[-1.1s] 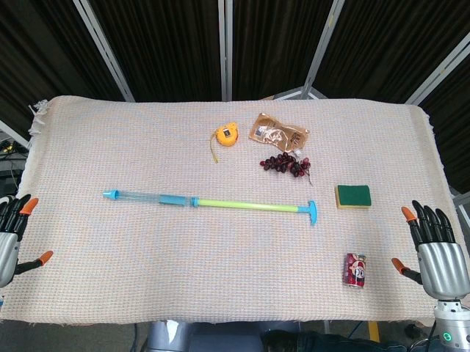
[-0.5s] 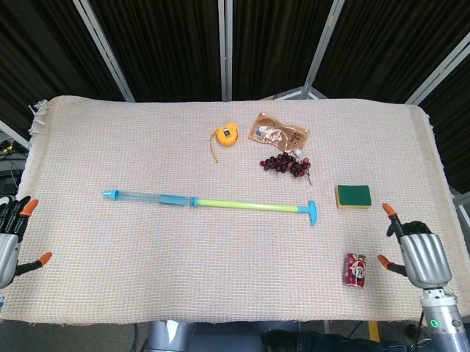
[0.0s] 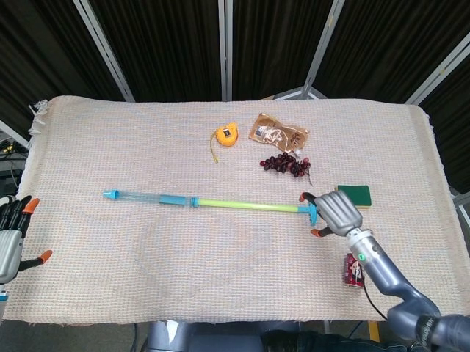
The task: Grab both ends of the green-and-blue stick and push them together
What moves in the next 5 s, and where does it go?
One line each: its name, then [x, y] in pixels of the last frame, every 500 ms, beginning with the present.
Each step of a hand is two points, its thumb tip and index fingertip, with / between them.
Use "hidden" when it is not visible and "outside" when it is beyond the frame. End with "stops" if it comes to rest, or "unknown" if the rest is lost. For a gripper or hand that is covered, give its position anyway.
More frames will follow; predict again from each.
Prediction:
left robot hand: [51, 252]/[38, 199] [50, 251]/[38, 199] [50, 251]/[39, 200] [53, 252]/[42, 200] [57, 245]/[50, 196] [83, 227]/[82, 193] [110, 208]/[114, 190] [120, 202]/[124, 187] [127, 201]/[130, 189] [135, 198]/[138, 186] [154, 200]/[158, 188]
right robot hand: [311, 231]/[300, 199] [288, 219]/[282, 203] [297, 216]/[293, 203] [302, 216]/[297, 205] [301, 215]/[297, 205] [301, 215]/[297, 206] [301, 215]/[297, 206] [301, 213]/[297, 205] [300, 212]/[297, 204] [295, 211]/[292, 202] [284, 209]/[281, 200]

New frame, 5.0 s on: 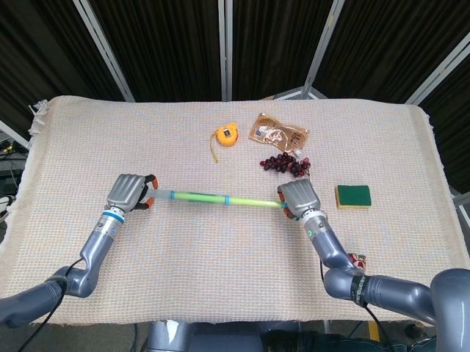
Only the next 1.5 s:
green-and-blue water squirter stick: [217, 199] [220, 201] [223, 206] [224, 209]
left robot hand: [153, 199]/[156, 188] [170, 202]/[174, 190] [170, 203]/[178, 171] [136, 205]/[137, 160]
right robot hand: [285, 209]/[282, 200] [273, 210]/[270, 202] [277, 218]/[263, 176] [300, 216]/[286, 170]

